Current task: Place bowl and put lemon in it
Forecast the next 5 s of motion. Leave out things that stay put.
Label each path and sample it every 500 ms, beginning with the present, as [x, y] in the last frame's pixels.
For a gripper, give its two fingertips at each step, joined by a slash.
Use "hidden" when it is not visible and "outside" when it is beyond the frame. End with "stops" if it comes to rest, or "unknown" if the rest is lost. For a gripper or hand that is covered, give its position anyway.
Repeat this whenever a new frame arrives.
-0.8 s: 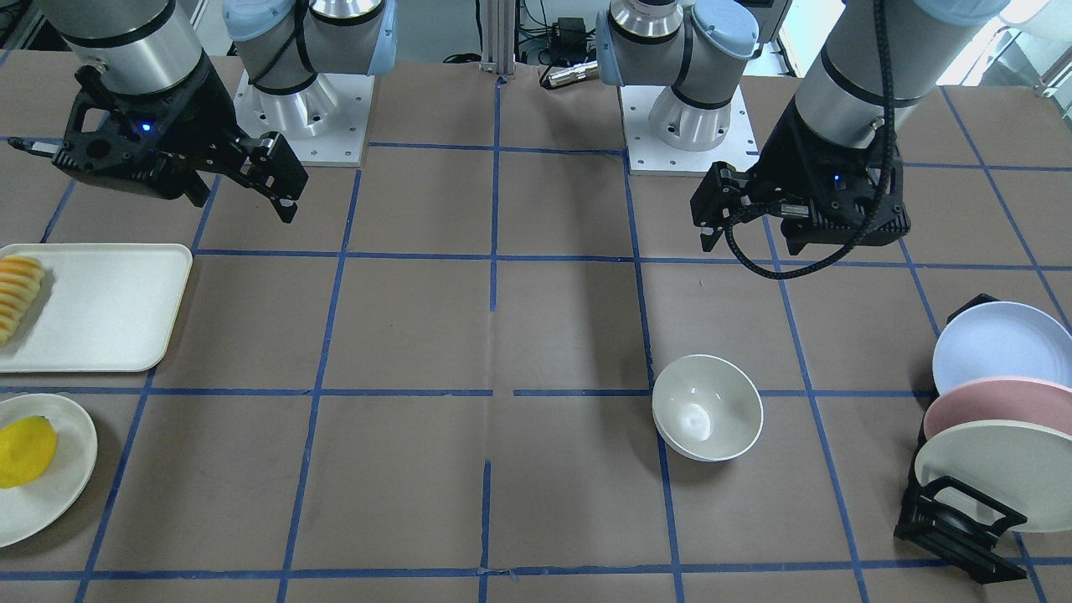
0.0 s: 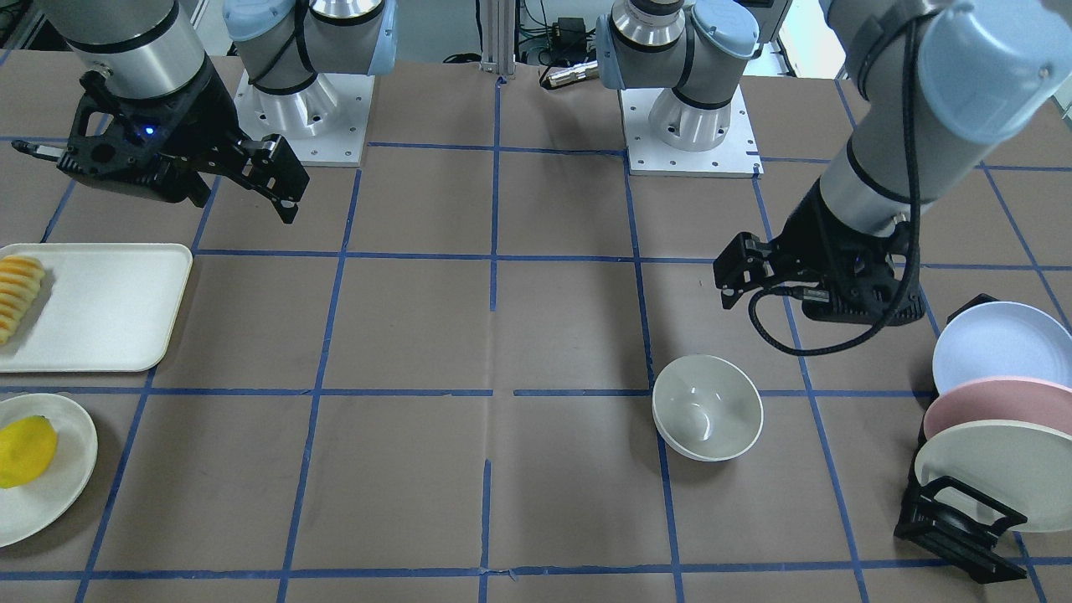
white bowl: [707, 407] [707, 407] [707, 407] [707, 407] [707, 407] [658, 400] [601, 392] [544, 384] [489, 379] stops
yellow lemon: [22, 451] [22, 451] [22, 451] [22, 451] [22, 451] [16, 444] [10, 436] [3, 429] [7, 387] [63, 365] [177, 347]
robot's left gripper: [804, 308]/[728, 304] [809, 384]/[738, 378] [802, 413]/[740, 409] [772, 409]/[717, 406] [758, 411]/[720, 409] [741, 413]/[741, 413] [724, 403]/[724, 403] [604, 388]/[604, 388] [540, 382]/[540, 382] [541, 383]/[530, 383] [600, 385]/[544, 385]
robot's right gripper: [291, 221]/[211, 206] [243, 256]/[163, 243] [109, 323]/[26, 322] [35, 385]/outside [37, 435]/outside [57, 450]/outside [57, 451]/[5, 456] [33, 431]/outside [35, 385]/outside [92, 359]/[38, 360] [209, 343]/[154, 343]

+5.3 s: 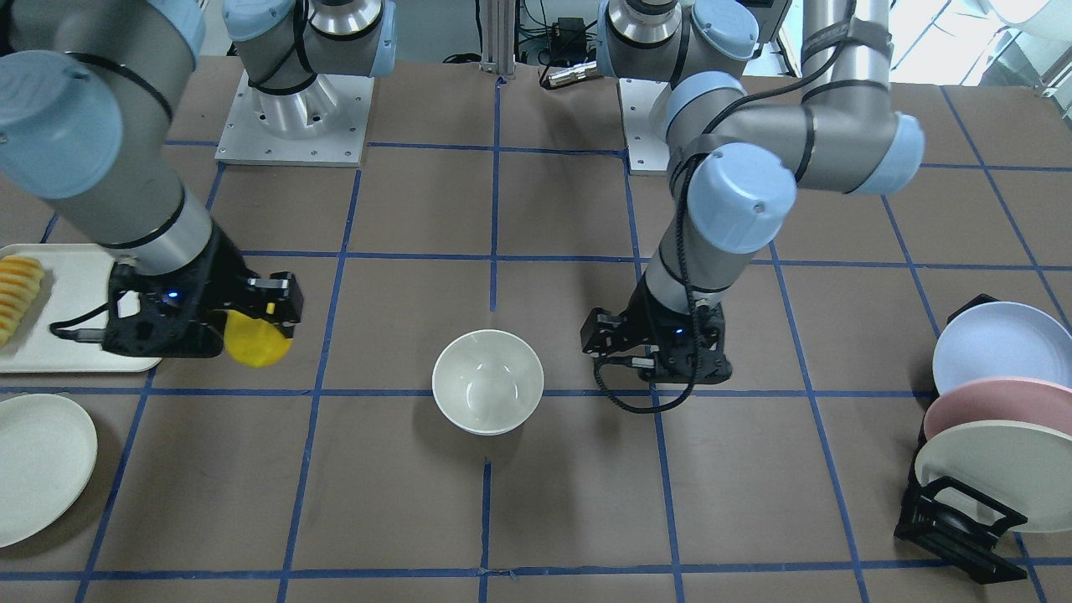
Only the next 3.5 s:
yellow lemon: [256, 338] [371, 350] [479, 361] [482, 369] [485, 378] stops
robot's left gripper: [660, 363]/[599, 362] [754, 281]/[681, 278] [771, 254]/[694, 251] stops
robot's right gripper: [291, 332]/[238, 332] [426, 332]/[376, 332] [504, 355]/[458, 354] [511, 366]/[468, 365] [511, 374]/[469, 372] [514, 378]/[467, 377] [506, 375]/[440, 371] [414, 331]/[340, 326]

